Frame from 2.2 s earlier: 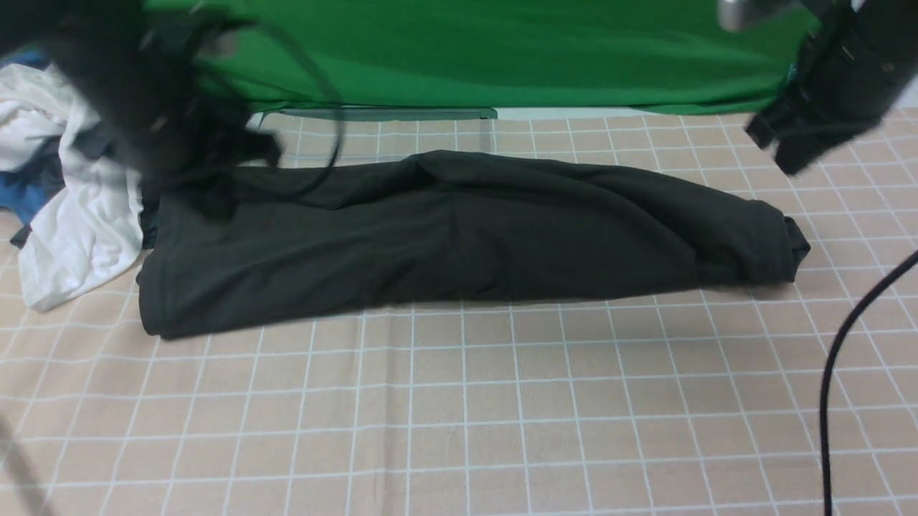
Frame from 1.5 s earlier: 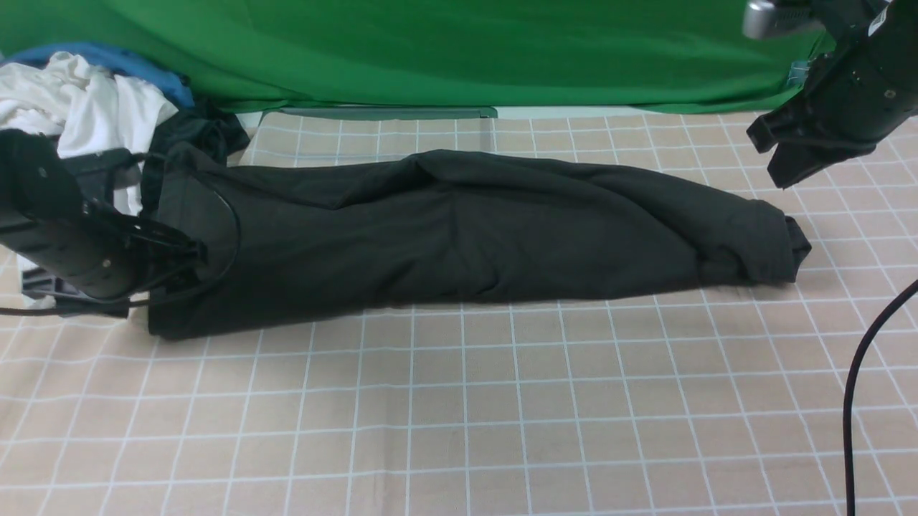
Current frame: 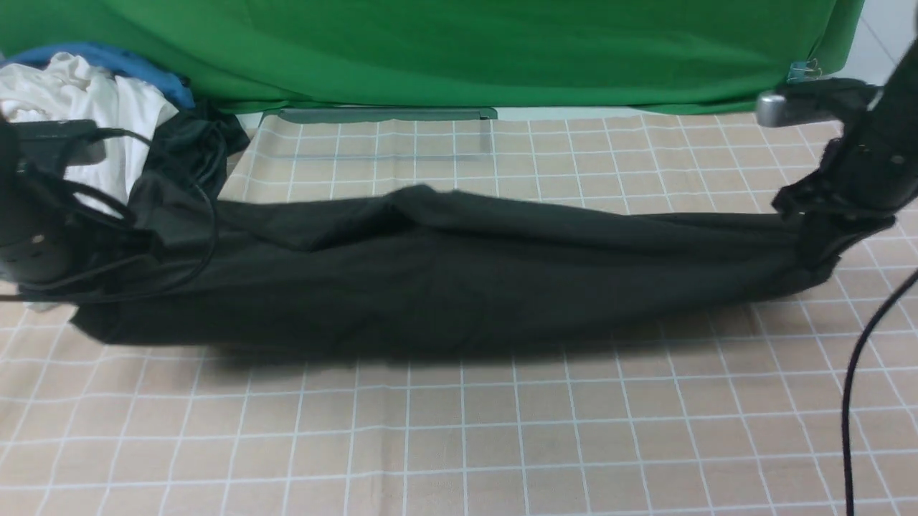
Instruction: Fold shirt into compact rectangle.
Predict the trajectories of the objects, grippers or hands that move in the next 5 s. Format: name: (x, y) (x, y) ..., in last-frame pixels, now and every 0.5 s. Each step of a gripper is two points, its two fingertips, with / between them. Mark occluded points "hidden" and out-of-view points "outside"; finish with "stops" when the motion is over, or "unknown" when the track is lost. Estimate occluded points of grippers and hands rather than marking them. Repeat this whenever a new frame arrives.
dark grey shirt: (435, 277) (421, 384) (421, 402) (423, 403) (423, 401) (421, 397) (419, 394) (429, 390) (442, 384) (438, 387) (430, 386)
robot's left gripper: (103, 299)/(110, 299) (32, 442)/(41, 442) outside/(40, 402) (235, 334)/(238, 333) (341, 353)/(343, 353) (319, 263)/(321, 263) (339, 345)/(341, 345) (332, 392)/(334, 393) (332, 392)/(334, 392) (292, 379)/(294, 379) (171, 464)/(174, 464)
robot's right gripper: (805, 262)/(811, 261) (863, 402)/(870, 400) (858, 369)/(892, 362) (807, 317)/(812, 316) (773, 305)/(777, 304) (777, 314)/(781, 312) (726, 326)/(762, 313) (711, 341)/(716, 339) (759, 289)/(764, 287) (779, 272)/(808, 261) (757, 375)/(761, 373)

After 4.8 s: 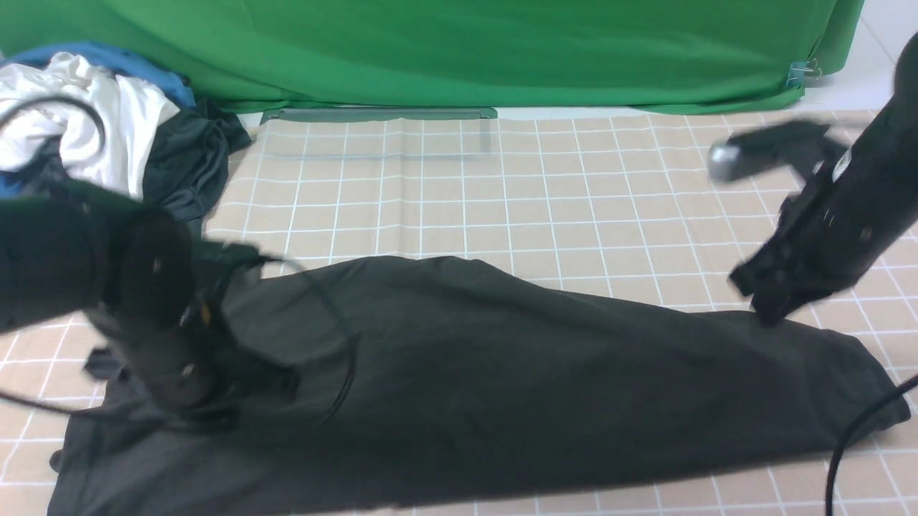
dark grey shirt: (438, 387) (419, 384) (402, 387) (402, 387) (402, 387) (402, 387) (415, 387) (480, 386) (461, 387) (401, 390) (377, 391)
robot's left gripper: (229, 416)/(232, 417) (123, 477)/(125, 476) (112, 428)/(115, 428) (96, 378)/(98, 377) (96, 377)/(99, 377) (96, 375)/(99, 374) (96, 376)/(99, 375) (104, 373)/(106, 373) (112, 362)/(114, 361) (113, 353)/(116, 352) (113, 352)/(116, 351)
robot's right gripper: (761, 314)/(764, 313) (758, 373)/(762, 371) (806, 386)/(823, 382) (819, 389)/(886, 381) (825, 331)/(892, 324) (790, 389)/(859, 378) (827, 397)/(839, 394) outside (701, 240)/(714, 238) (357, 279)/(371, 274) (217, 357)/(241, 348)

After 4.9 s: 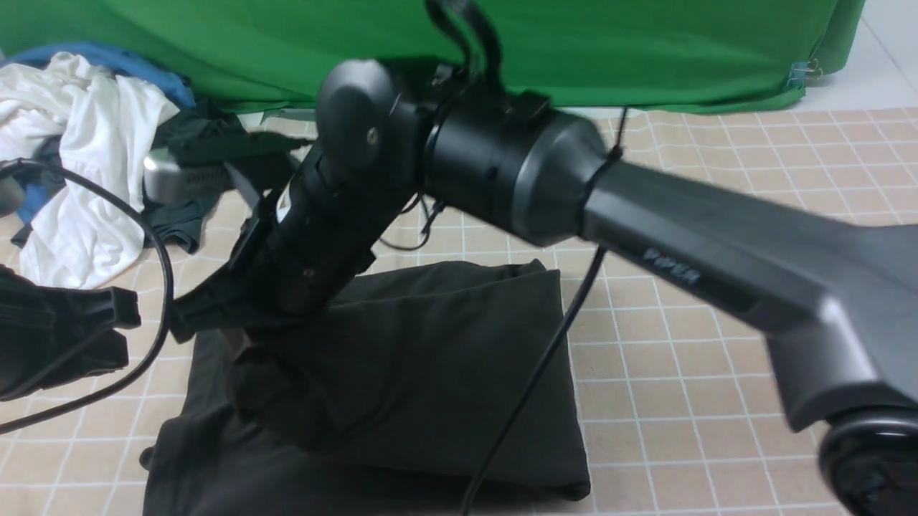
robot's left gripper: (113, 352)/(116, 351) (127, 346)/(130, 345) (285, 361)/(287, 361) (232, 439)/(234, 439) (204, 472)/(206, 472) (157, 355)/(160, 355) (40, 318)/(43, 318) (11, 293)/(14, 293) outside outside outside
robot's right gripper: (228, 344)/(243, 338) (266, 322)/(312, 292) (448, 273)/(452, 270) (539, 439)/(542, 436) (539, 450)/(542, 447) (631, 302)/(635, 300) (833, 74)/(838, 71) outside outside outside outside

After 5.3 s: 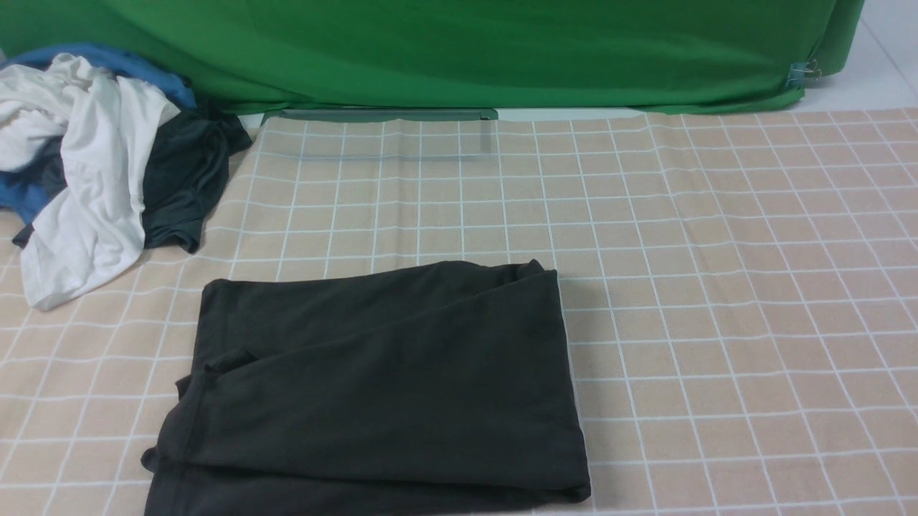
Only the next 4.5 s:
robot's left gripper: outside outside/(1, 408) (22, 438)/(25, 438) stops

